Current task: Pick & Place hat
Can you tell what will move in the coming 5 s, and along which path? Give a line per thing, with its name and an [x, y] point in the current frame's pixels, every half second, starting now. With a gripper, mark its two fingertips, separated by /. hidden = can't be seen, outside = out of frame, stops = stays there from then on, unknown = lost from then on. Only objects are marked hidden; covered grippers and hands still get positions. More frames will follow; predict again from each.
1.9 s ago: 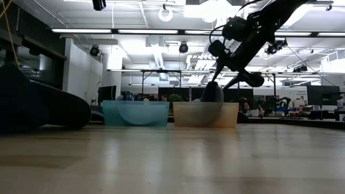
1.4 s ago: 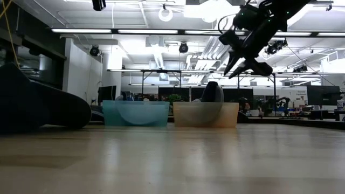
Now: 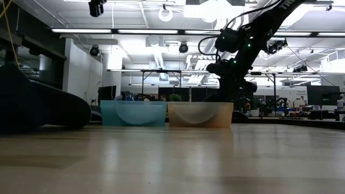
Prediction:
robot's left gripper: outside outside outside [135, 13]/outside [132, 14]/outside [124, 23]/[134, 2] [85, 32]/[99, 25] [57, 49]/[73, 48] [4, 48]/[37, 53] outside/[31, 93] [20, 97]/[40, 100]
robot's right gripper: [218, 102]/[218, 102] [218, 93]/[218, 93] [225, 67]/[225, 67] [242, 41]/[242, 41] [255, 29]/[255, 29] [272, 21]/[269, 27] [281, 16]/[274, 28] stops

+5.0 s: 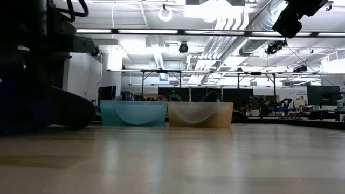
black baseball cap: [39, 102] [42, 103] [73, 68] [109, 37] [162, 23] [175, 25] [183, 26] [183, 26] [185, 24] [187, 24] [190, 27]
robot's left gripper: [20, 97]/[40, 100] [35, 96]/[36, 96] [56, 52]/[56, 52] [99, 11]/[100, 11] [144, 6]/[144, 6] [164, 8]/[164, 8] [166, 7]/[166, 7] [167, 6]/[167, 6] [168, 5]/[168, 5] [170, 4]/[170, 4] [163, 8]/[166, 8]
robot's right gripper: [281, 15]/[273, 28] [281, 16]/[273, 28] [283, 12]/[275, 26] [279, 11]/[275, 27] [264, 8]/[260, 24] [237, 16]/[236, 33] [215, 16]/[215, 39] [201, 17]/[200, 41] [197, 26]/[197, 39] [198, 30]/[198, 32] [199, 35]/[199, 36]

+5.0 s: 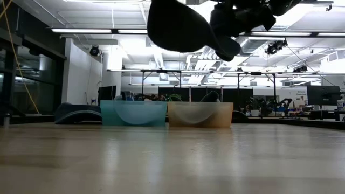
black baseball cap: [190, 27] [205, 36] [215, 30] [228, 29] [241, 28] [249, 28] [251, 27] [250, 27] [249, 25] [249, 25] [245, 31]
robot's left gripper: [163, 8]/[166, 8] [133, 11]/[143, 9] [141, 18]/[155, 13] [188, 22]/[202, 9] [227, 17]/outside [230, 24]/[240, 8] [220, 35]/[232, 23] [224, 30]/[235, 17] [226, 22]/[237, 8] [225, 19]/[236, 5] [220, 31]/[232, 19]
robot's right gripper: [199, 35]/[199, 36] [210, 35]/[210, 36] [221, 25]/[221, 26] [241, 18]/[242, 19] [257, 17]/[257, 18] [256, 17]/[257, 18] [258, 20]/[258, 20] [257, 21]/[257, 22] [254, 24]/[254, 25] stops

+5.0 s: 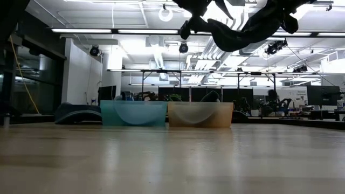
black baseball cap: [245, 31] [246, 30] [244, 31] [240, 33] [238, 34] [240, 35] [238, 41] [221, 44] [192, 50] [168, 55] [158, 58]
robot's left gripper: [220, 31]/[232, 19] [216, 36]/[227, 22] [217, 38]/[227, 25] [217, 38]/[227, 24] [218, 37]/[219, 36] [219, 38]/[219, 38] [216, 44]/[216, 44] [206, 47]/[206, 47] [177, 48]/[177, 47] [154, 50]/[155, 50] [147, 53]/[147, 53]
robot's right gripper: [252, 24]/[252, 25] [252, 24]/[252, 25] [249, 23]/[250, 24] [241, 27]/[242, 27] [241, 26]/[242, 27] [242, 18]/[245, 27] [260, 8]/[264, 19] [269, 13]/[273, 24] [270, 16]/[275, 26] [272, 19]/[277, 29] [273, 20]/[278, 30]

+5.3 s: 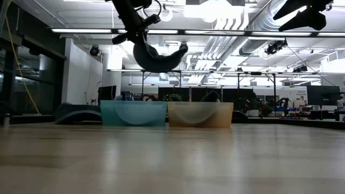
black baseball cap: [158, 57] [153, 70] [146, 83] [143, 101] [143, 106] stops
robot's left gripper: [148, 53]/[148, 52] [141, 66]/[141, 66] [135, 77]/[136, 76] [133, 93]/[133, 92] [127, 101]/[127, 101] [132, 107]/[132, 107] [128, 109]/[134, 107] [126, 92]/[137, 90] [126, 83]/[129, 82] [125, 82]/[125, 82] [124, 91]/[124, 91]
robot's right gripper: [273, 20]/[278, 31] [274, 19]/[278, 30] [276, 21]/[279, 32] [276, 23]/[281, 33] [276, 24]/[282, 35] [276, 26]/[282, 35] [277, 26]/[283, 36] stops

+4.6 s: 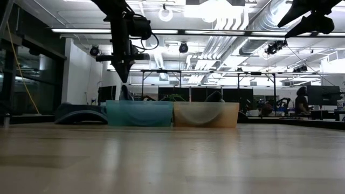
robot's left gripper: [125, 82]/[125, 82] [124, 91]/[124, 91] [124, 84]/[124, 84] [110, 77]/[110, 77] [99, 68]/[101, 69] [71, 83]/[76, 89] [76, 91]/[77, 103] [74, 103]/[73, 120] [75, 107]/[74, 125] [76, 106]/[76, 124] [78, 111]/[77, 128]
robot's right gripper: [278, 28]/[284, 37] [278, 28]/[284, 37] [279, 29]/[285, 39] [279, 29]/[285, 38] [279, 28]/[285, 38] [280, 28]/[284, 37] [280, 28]/[284, 37] [280, 28]/[285, 37] [280, 33]/[285, 42] stops

